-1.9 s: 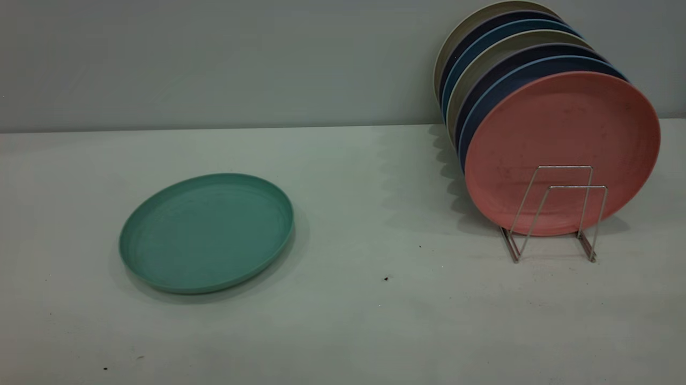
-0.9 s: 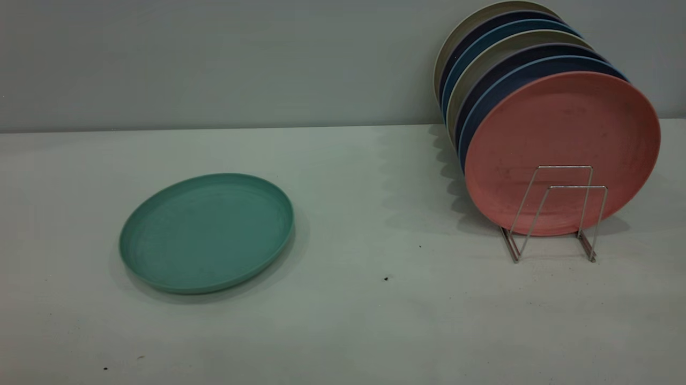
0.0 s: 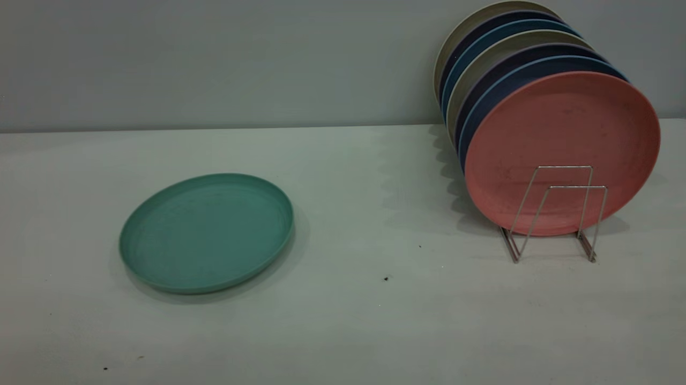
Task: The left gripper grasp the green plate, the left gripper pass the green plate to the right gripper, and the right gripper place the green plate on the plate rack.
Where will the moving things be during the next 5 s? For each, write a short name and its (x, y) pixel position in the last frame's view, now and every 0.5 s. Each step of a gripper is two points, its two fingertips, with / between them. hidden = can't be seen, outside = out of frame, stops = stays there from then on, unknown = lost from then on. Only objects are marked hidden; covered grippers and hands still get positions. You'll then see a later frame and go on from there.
green plate: (207, 233) (207, 233) (207, 233) (207, 233) (207, 233) (208, 233) (215, 236) (231, 212) (265, 184) (310, 185) (337, 196)
robot's left gripper: outside outside outside outside/(31, 129) (74, 214)/(115, 201) (123, 248)/(157, 230) (147, 251)/(155, 246) (154, 200)/(155, 200) (193, 184)/(193, 183) (247, 183)/(247, 183) (257, 183)/(266, 176)
robot's right gripper: outside outside outside (448, 113)/(484, 108) (391, 164)/(425, 163) (389, 163)/(423, 162) (387, 164)/(422, 164) (412, 171)/(443, 180) (380, 155)/(407, 170) (377, 150)/(402, 165) (395, 163)/(400, 166)

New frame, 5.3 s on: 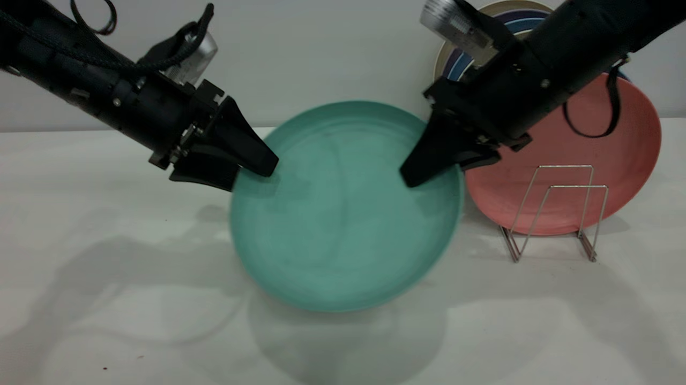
green plate: (347, 206) (450, 145) (553, 83) (563, 90) (573, 97) (572, 120) (573, 155) (577, 172) stops
robot's left gripper: (249, 185)/(273, 165) (206, 151)/(225, 130) (202, 151)/(220, 129) (202, 151)/(220, 129) (202, 151)/(220, 129) (202, 151)/(220, 129) (202, 151)/(220, 129) (139, 26)/outside outside outside outside
robot's right gripper: (414, 176)/(418, 178) (478, 92)/(480, 89) (591, 17)/(591, 11) (613, 13)/(614, 7) (607, 38)/(607, 33) (605, 49)/(606, 39) (602, 71)/(602, 53) outside outside outside outside

